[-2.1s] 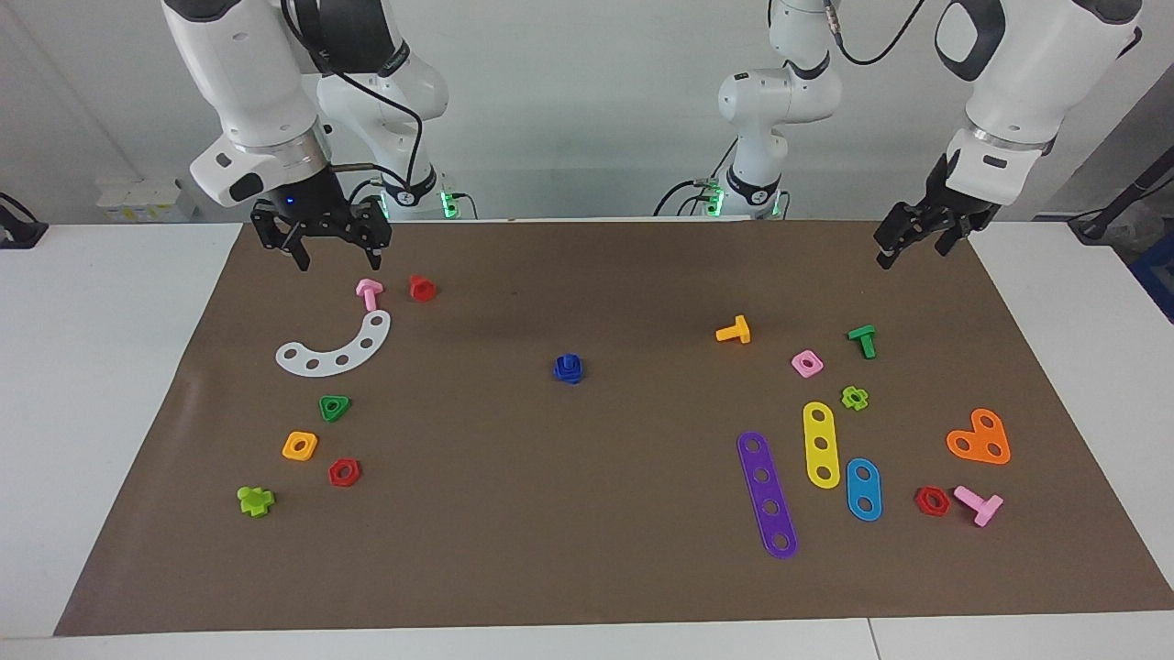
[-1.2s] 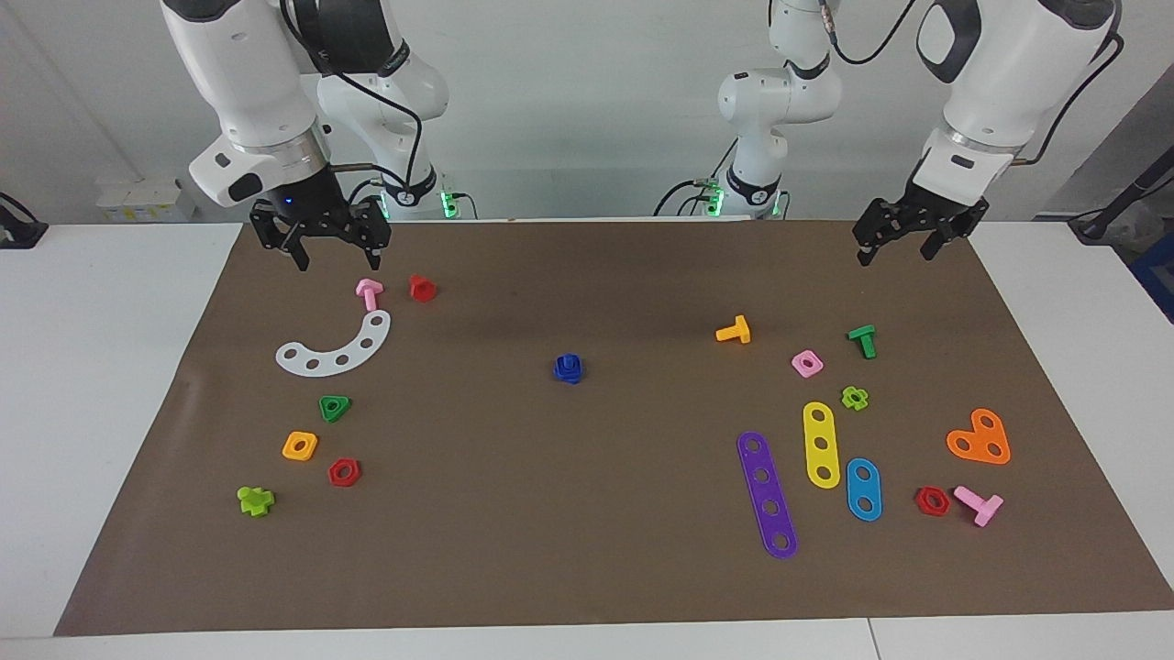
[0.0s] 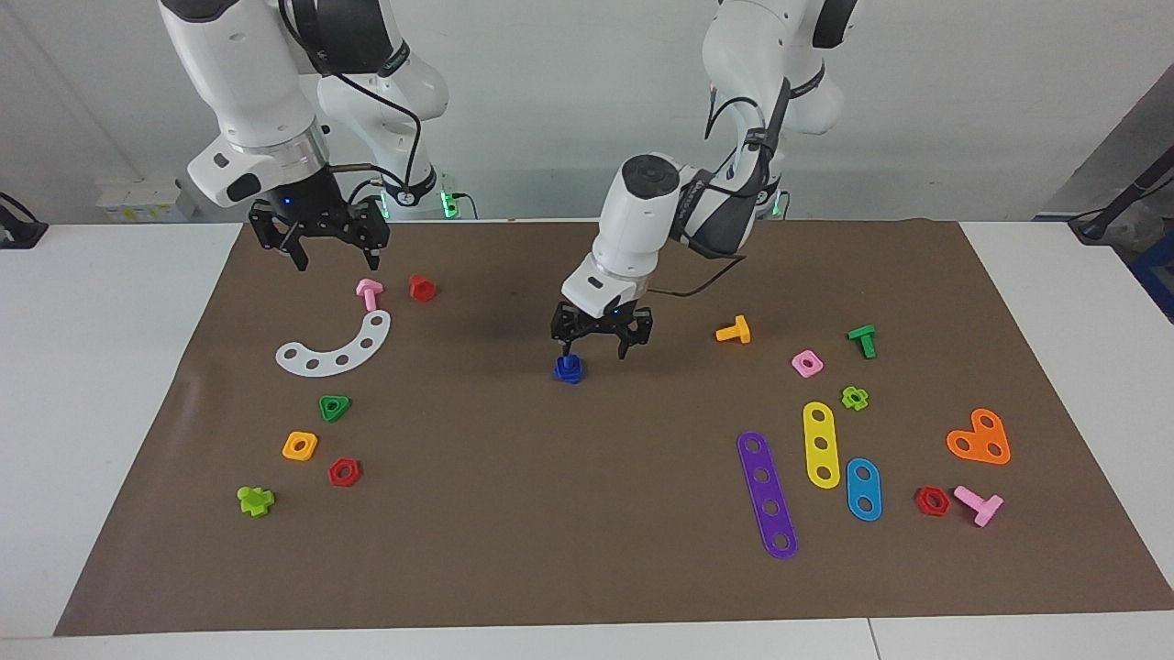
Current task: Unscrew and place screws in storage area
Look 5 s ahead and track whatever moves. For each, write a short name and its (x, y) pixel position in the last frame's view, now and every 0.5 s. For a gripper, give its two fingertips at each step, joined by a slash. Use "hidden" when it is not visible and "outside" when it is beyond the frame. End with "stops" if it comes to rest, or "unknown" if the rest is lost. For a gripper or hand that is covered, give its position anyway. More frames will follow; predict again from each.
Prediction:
blue square nut: (569, 365) (569, 365) (569, 365) (569, 365) (569, 365) (570, 364) (574, 354) (653, 368) (749, 394) (773, 398) (761, 391)
robot's left gripper: (566, 353)/(617, 355) (550, 360)/(596, 364) (548, 363)/(591, 367) (548, 365)/(586, 369) (552, 366)/(583, 369) (557, 367)/(580, 369) (555, 353)/(580, 354) (634, 371)/(661, 368) (760, 398)/(786, 399) (754, 390)/(779, 391) (764, 387)/(812, 388)
robot's right gripper: (306, 266)/(372, 265) (306, 266)/(372, 265) (306, 266)/(372, 265) (306, 266)/(372, 265) (306, 266)/(372, 265) (306, 266)/(372, 265) (306, 266)/(372, 265) (310, 268)/(376, 267) (416, 287)/(476, 285) (522, 331)/(576, 332) (546, 347)/(596, 348)

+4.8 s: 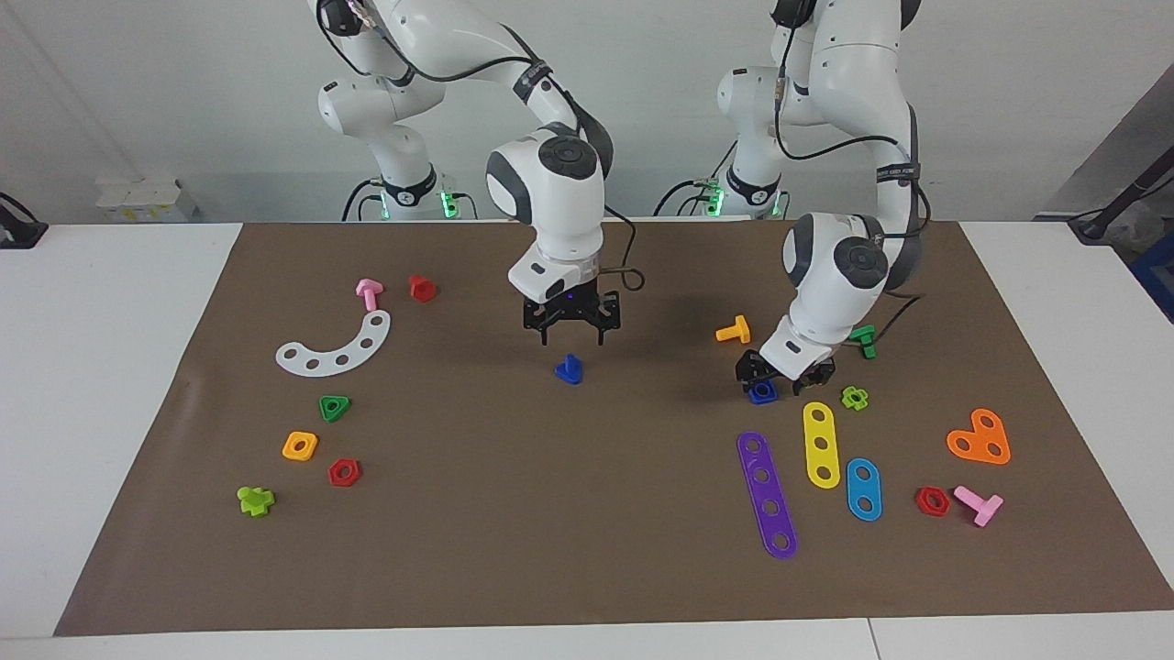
blue screw: (569, 370) (569, 370) (569, 370) (569, 370) (507, 379) (412, 388) (398, 392) stops
robot's left gripper: (748, 388)/(793, 390) (819, 369)/(870, 367) (858, 292)/(913, 288) (885, 249)/(947, 246) (891, 260)/(954, 257) stops
robot's right gripper: (546, 342)/(597, 343) (553, 357)/(598, 356) (558, 361)/(582, 360) (564, 361)/(574, 361) (508, 368)/(518, 369) (404, 379)/(415, 379) (388, 380)/(398, 381) (382, 383)/(397, 385) (353, 369)/(405, 375) (314, 309)/(375, 317) (291, 262)/(357, 265)

